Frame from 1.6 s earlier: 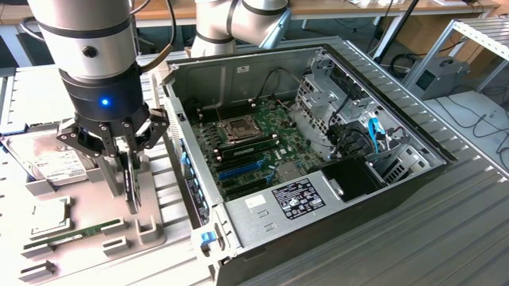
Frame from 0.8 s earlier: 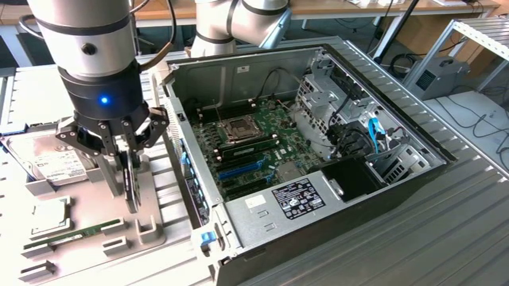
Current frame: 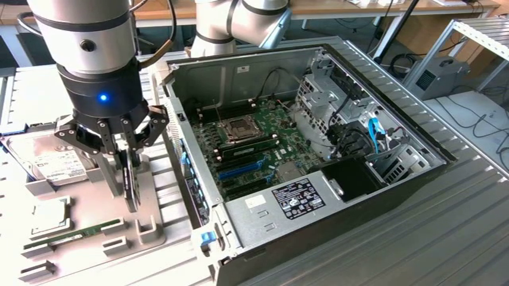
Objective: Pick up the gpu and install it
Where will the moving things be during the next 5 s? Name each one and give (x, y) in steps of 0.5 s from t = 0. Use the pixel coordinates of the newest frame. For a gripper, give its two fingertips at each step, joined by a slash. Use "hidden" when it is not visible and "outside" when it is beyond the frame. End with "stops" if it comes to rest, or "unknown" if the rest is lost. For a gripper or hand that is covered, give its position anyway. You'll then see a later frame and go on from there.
graphics card: (130, 177) (129, 176) (129, 176) (129, 175) (129, 174) (128, 174) (127, 172) (126, 168) (124, 160) stops
gripper: (135, 163)/(123, 166) (135, 163)/(123, 165) (135, 162)/(123, 164) (135, 162)/(123, 164) (134, 161)/(123, 163) (134, 160)/(122, 162) (134, 159)/(122, 161) (132, 155)/(120, 157) (130, 148)/(117, 150) stops

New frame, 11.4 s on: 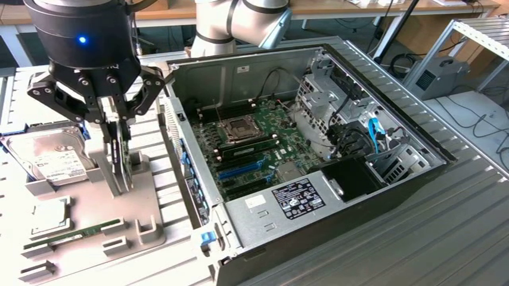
graphics card: (121, 149) (121, 148) (120, 148) (120, 147) (120, 146) (120, 145) (119, 144) (119, 143) stops

